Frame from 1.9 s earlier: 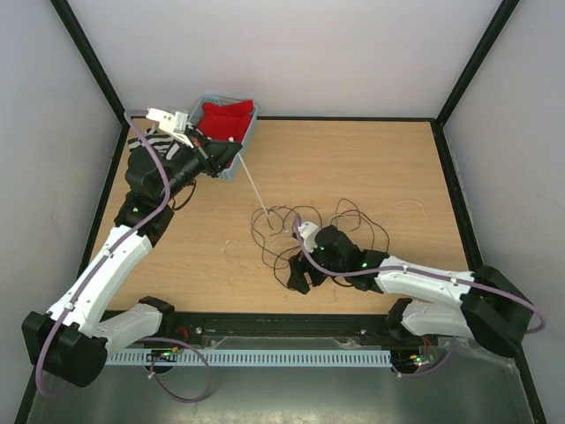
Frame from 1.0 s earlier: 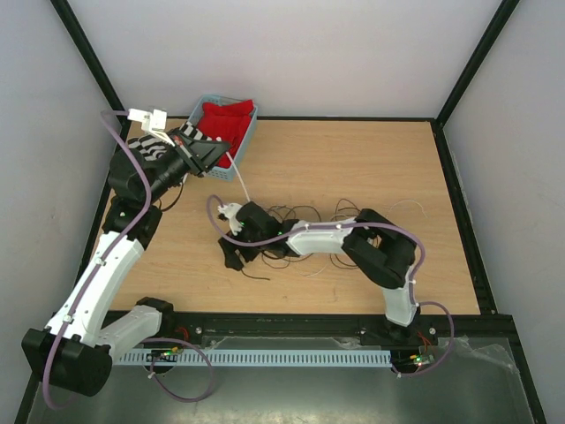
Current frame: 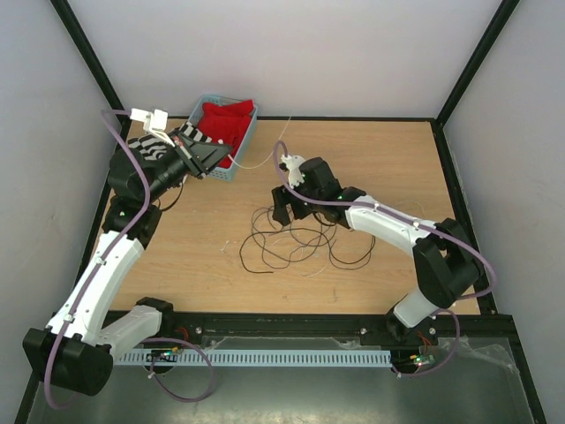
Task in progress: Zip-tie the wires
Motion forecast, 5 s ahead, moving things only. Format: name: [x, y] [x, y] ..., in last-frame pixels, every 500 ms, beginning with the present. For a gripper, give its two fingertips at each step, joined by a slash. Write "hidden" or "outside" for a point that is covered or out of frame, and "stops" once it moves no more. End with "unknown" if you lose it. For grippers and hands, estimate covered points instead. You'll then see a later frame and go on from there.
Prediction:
white zip tie: [259, 162] [251, 174] [227, 178] [220, 180] [227, 186] [227, 187] [227, 188] [225, 185] [223, 182] stops
robot's left gripper: [229, 145]/[230, 145] [227, 150]/[227, 150] [219, 149]/[219, 148] [202, 150]/[203, 150] [206, 152]/[207, 152] [209, 153]/[209, 153] [211, 155]/[211, 154] [222, 149]/[222, 149] [222, 143]/[222, 143] [193, 140]/[193, 140] [190, 144]/[190, 144]
robot's right gripper: [273, 217]/[292, 205] [279, 235]/[297, 224] [286, 237]/[304, 224] [299, 223]/[319, 214] [298, 230]/[318, 223] [310, 233]/[332, 226] [317, 235]/[340, 231] [308, 216]/[330, 209] [284, 253]/[297, 239] [274, 280]/[283, 266] [273, 279]/[277, 272]

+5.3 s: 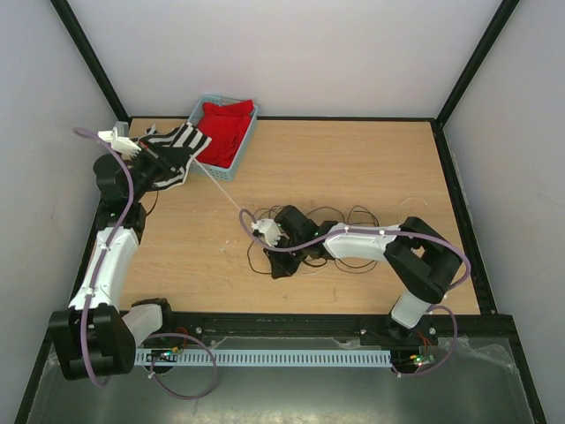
white zip tie: [217, 183] [215, 183] [215, 183] [215, 183] [231, 175] [262, 162] [307, 159] [323, 165] [326, 174] [321, 184] [310, 205]
robot's left gripper: [190, 148]/[190, 148] [186, 147]/[187, 146] [187, 147]/[187, 147] [188, 148]/[188, 148] [197, 146]/[198, 146] [265, 125]/[265, 125] [310, 125]/[310, 125] [330, 132]/[330, 132] [333, 144]/[333, 144] [330, 155]/[330, 155] [321, 182]/[321, 182]
robot's right gripper: [273, 276]/[273, 276] [257, 257]/[257, 257] [250, 243]/[250, 243] [241, 242]/[252, 231] [265, 222]/[281, 207] [340, 205]/[365, 198] [351, 213]/[377, 209] [350, 217]/[376, 213] [350, 218]/[376, 213] [346, 221]/[371, 215] [339, 228]/[363, 220]

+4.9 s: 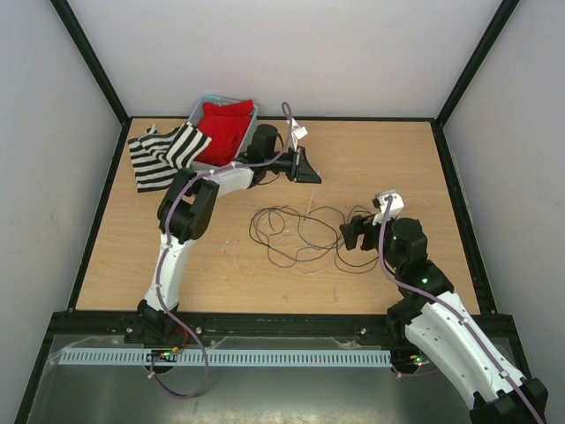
white zip tie: [311, 202] [303, 218] [300, 227] [299, 230] [299, 232] [296, 235] [291, 240] stops
robot's left gripper: [321, 181]/[321, 181] [318, 194]/[318, 194] [311, 207]/[311, 207] [310, 210]/[310, 210] [308, 214]/[308, 214] [306, 217]/[307, 217] [303, 222]/[303, 222] [303, 225]/[303, 225] [300, 223]/[301, 223] stops
robot's right gripper: [341, 226]/[365, 219] [325, 242]/[345, 233] [312, 263]/[327, 249] [302, 266]/[314, 248] [297, 273]/[307, 261] [291, 276]/[299, 267] [287, 267]/[296, 259] [285, 251]/[294, 244] [282, 241]/[293, 235] [284, 245]/[302, 232] [307, 231]/[323, 215]

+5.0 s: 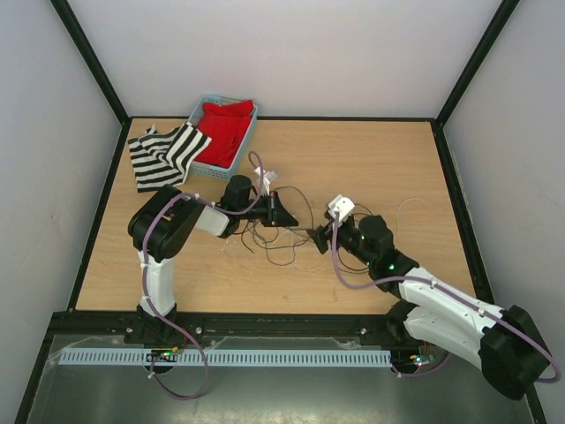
robot's right gripper: [307, 231]/[323, 215] [298, 247]/[306, 224] [301, 266]/[300, 244] [299, 264]/[298, 242] [296, 268]/[295, 245] [295, 268]/[294, 245] [294, 263]/[294, 240] [295, 269]/[293, 246] [291, 261]/[288, 239] [289, 258]/[284, 238] [280, 266]/[275, 246]

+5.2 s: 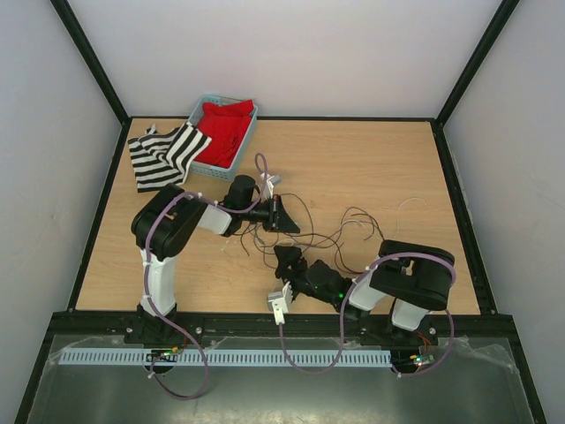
robot's right gripper: [278, 269]/[273, 249] [279, 272]/[274, 257] [279, 272]/[279, 272] [277, 269]/[277, 269] [281, 267]/[281, 267] [288, 266]/[288, 266] [289, 268]/[289, 268] [289, 270]/[289, 270] stops

